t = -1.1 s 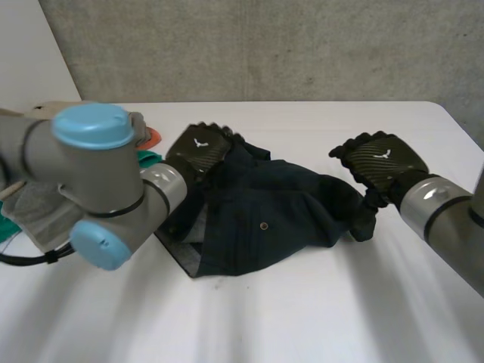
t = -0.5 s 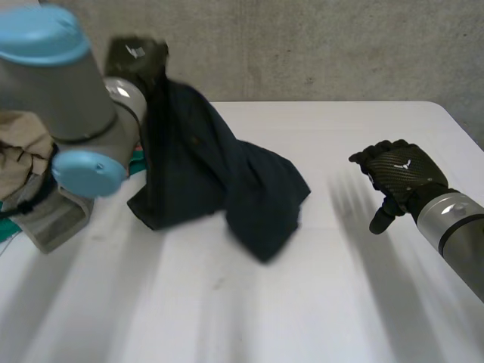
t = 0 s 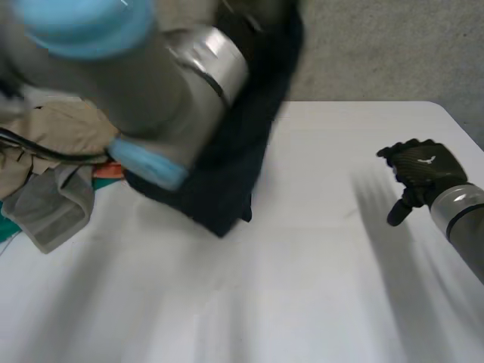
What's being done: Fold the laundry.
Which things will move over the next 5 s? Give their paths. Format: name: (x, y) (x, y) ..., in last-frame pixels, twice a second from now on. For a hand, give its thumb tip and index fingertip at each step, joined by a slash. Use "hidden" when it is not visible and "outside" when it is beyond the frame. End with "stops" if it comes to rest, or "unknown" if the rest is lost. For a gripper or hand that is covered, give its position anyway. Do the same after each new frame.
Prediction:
dark navy shorts: (216, 132) (258, 216) (264, 213) (267, 121) (265, 126) (260, 181) (254, 228) (246, 220) (245, 198) (260, 174) (259, 117)
left robot hand: (284, 38)/(291, 11) (218, 193)/(247, 121) (204, 254)/(219, 215) (130, 92)/(149, 70) (118, 106)/(145, 76) (140, 221)/(172, 176) (155, 319)/(191, 262) (119, 280)/(147, 241) (122, 212)/(140, 192) (138, 132)/(154, 116) (172, 172)/(189, 150)
right robot hand: (392, 221)/(377, 154) (375, 240)/(339, 172) (364, 245)/(333, 209) (409, 108)/(390, 83) (401, 138)/(380, 105) (365, 255)/(335, 209) (331, 349)/(295, 295) (318, 287)/(290, 244) (339, 227)/(318, 201) (383, 144)/(369, 125) (357, 139)/(344, 125)

